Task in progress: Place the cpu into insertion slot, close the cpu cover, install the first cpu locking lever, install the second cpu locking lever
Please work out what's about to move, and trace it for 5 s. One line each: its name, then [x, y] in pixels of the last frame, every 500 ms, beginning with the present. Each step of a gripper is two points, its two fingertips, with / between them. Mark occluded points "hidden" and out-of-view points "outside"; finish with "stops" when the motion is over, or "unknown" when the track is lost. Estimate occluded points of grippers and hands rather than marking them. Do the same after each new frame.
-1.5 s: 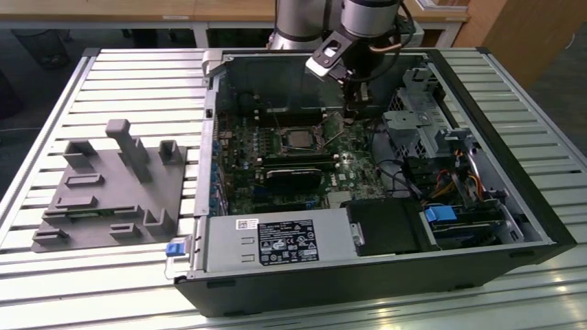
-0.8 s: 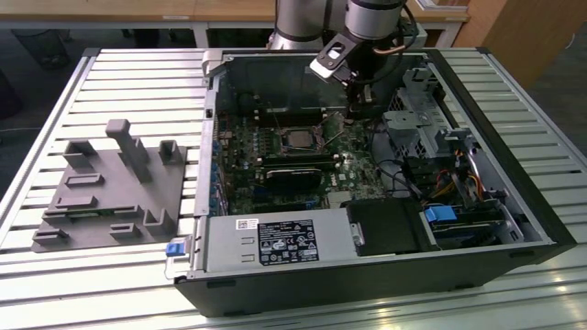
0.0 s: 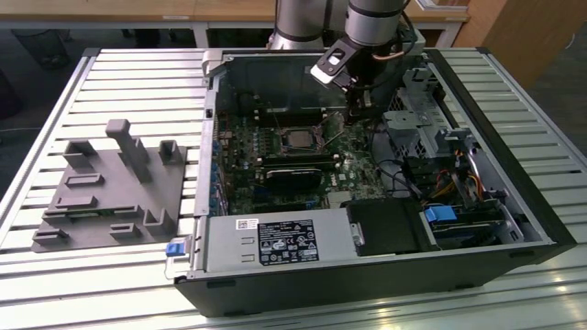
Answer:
metal cpu locking lever: [326, 120] [324, 119] [323, 118] [321, 118] [319, 117] [317, 117] [315, 117] [313, 117] [312, 117] stops
gripper: [357, 135]/[357, 134] [355, 137]/[355, 136] [350, 137]/[350, 137] [345, 138]/[345, 137] [341, 138]/[340, 138] [336, 139]/[335, 138] [332, 139]/[331, 139] [326, 140]/[326, 139] [320, 142]/[320, 141] [317, 144]/[317, 143] [316, 145]/[316, 145]

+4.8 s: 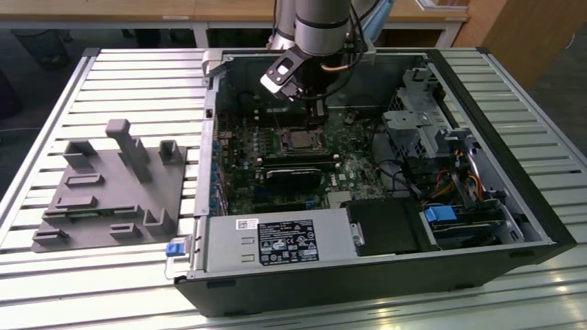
metal cpu locking lever: [309, 117] [307, 119] [306, 120] [304, 121] [303, 123] [302, 125] stops
gripper: [317, 145]/[316, 144] [313, 146]/[313, 146] [309, 148]/[309, 147] [307, 150]/[307, 149] [303, 151]/[302, 150] [300, 152]/[300, 152] [298, 153]/[298, 153] [297, 155]/[297, 154] [297, 156]/[297, 155] [299, 156]/[299, 155] [302, 155]/[302, 154]

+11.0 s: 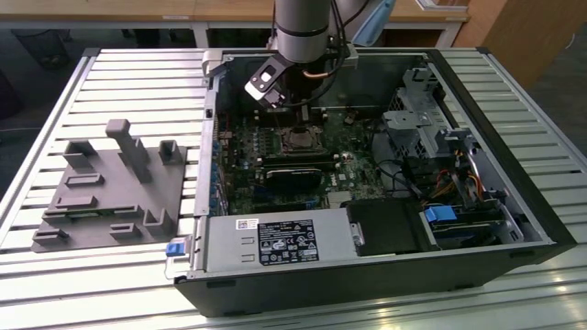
gripper: [305, 149]/[305, 148] [305, 145]/[305, 144] [306, 140]/[305, 140] [306, 136]/[306, 135] [306, 134]/[306, 133] [306, 134]/[305, 133] [306, 135]/[306, 134] [306, 135]/[306, 135] [306, 135]/[305, 135] stops

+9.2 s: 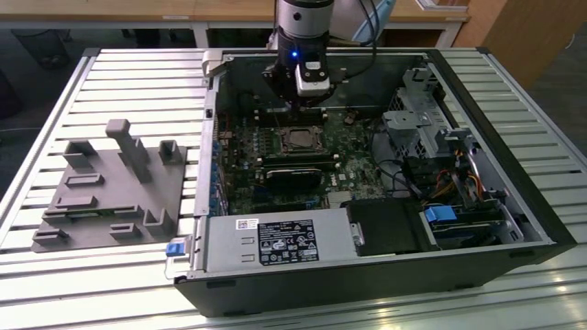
gripper: [301, 135]/[300, 135] [301, 135]/[300, 135] [301, 135]/[299, 135] [300, 135]/[299, 135] [300, 135]/[299, 135] [300, 134]/[299, 134] [299, 131]/[298, 131] [296, 131]/[295, 131] [291, 132]/[290, 132] [286, 132]/[285, 132] [280, 133]/[279, 133]

